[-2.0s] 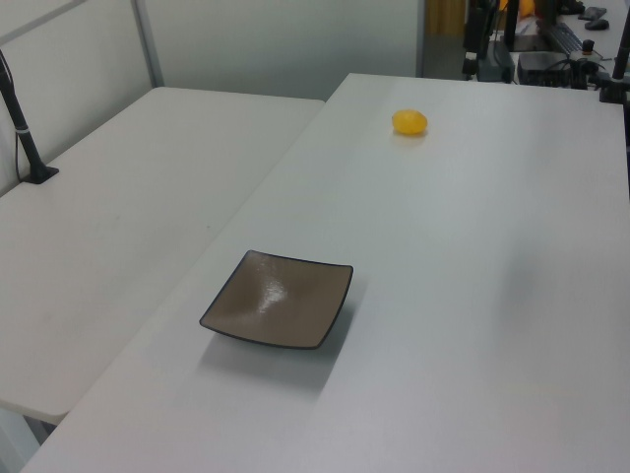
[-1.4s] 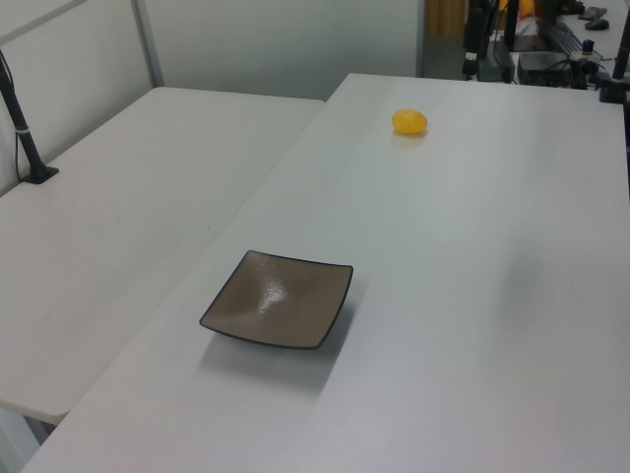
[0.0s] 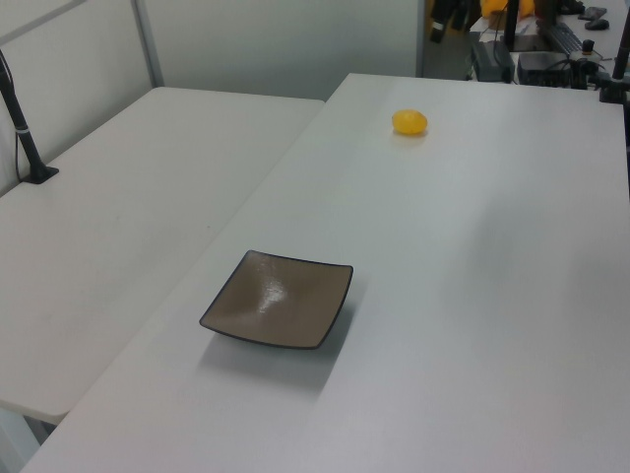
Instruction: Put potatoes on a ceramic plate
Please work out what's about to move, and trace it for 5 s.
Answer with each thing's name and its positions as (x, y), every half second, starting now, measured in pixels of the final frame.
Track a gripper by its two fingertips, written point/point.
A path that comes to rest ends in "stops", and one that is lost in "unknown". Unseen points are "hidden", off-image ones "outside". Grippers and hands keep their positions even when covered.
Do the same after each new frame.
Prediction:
yellow potato: (409, 122) (409, 122) (409, 122) (409, 122) (409, 122) (409, 122) (409, 122) (408, 114) (404, 90) (401, 59) (385, 78)
gripper: (456, 31)/(438, 43) (426, 37)/(403, 49) (416, 57)/(392, 69) (424, 81)/(400, 94) (426, 92)/(406, 108) (420, 107)/(401, 124) (418, 117)/(400, 134) (414, 119)/(401, 131) (406, 89)/(393, 100) (405, 64)/(392, 73) (390, 79)/(376, 87)

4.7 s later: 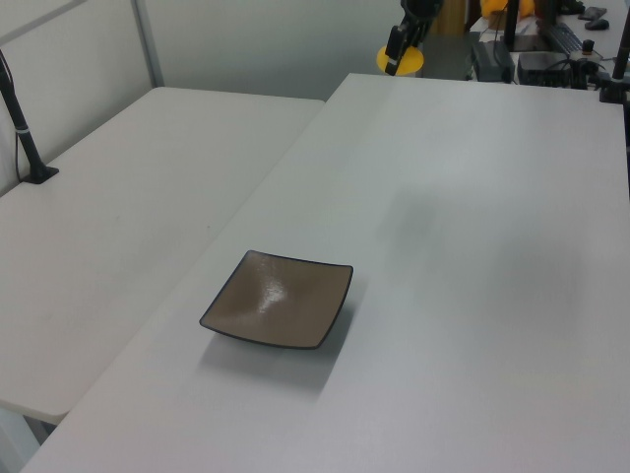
yellow potato: (400, 60) (378, 87) (332, 147) (301, 206) (284, 256) (281, 279) (278, 292) (274, 303) stops
gripper: (403, 65)/(391, 74) (382, 94)/(368, 103) (335, 153)/(320, 164) (298, 211)/(285, 224) (283, 265)/(269, 280) (281, 282)/(268, 297) (285, 276)/(268, 303) (292, 249)/(273, 275) (369, 170)/(349, 196) (470, 83)/(447, 107) (496, 65)/(475, 82)

